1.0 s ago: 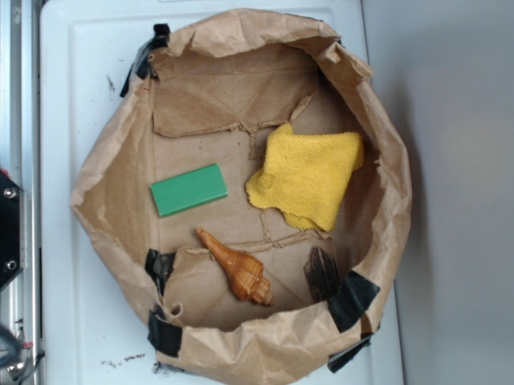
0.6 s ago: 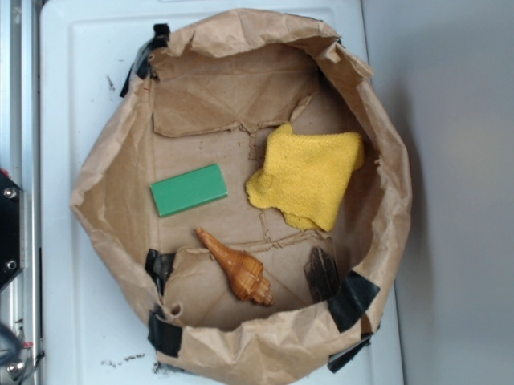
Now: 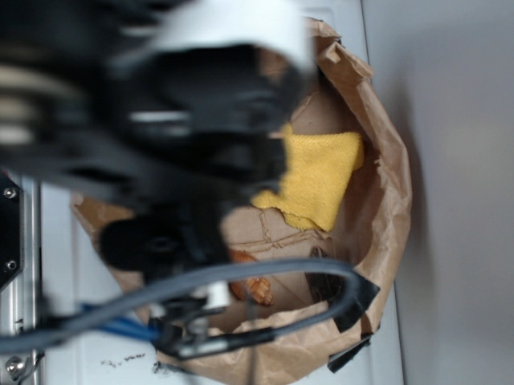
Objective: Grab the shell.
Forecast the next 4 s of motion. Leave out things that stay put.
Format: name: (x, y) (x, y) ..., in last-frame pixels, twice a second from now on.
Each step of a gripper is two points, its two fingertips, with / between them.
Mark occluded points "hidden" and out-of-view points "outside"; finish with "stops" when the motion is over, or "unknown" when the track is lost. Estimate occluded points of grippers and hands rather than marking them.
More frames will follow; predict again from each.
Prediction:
orange-brown spiral shell: (239, 269) (239, 269) (239, 269) (239, 269) (239, 269) (239, 269) hidden hidden (223, 155)
black robot gripper: (201, 271)/(210, 152) (270, 276)/(281, 167) (245, 266)/(275, 180) (239, 278)/(265, 198) (232, 290)/(255, 215) (230, 301)/(248, 233) (237, 299)/(252, 248) (238, 276)/(249, 238) (239, 186)/(239, 138)

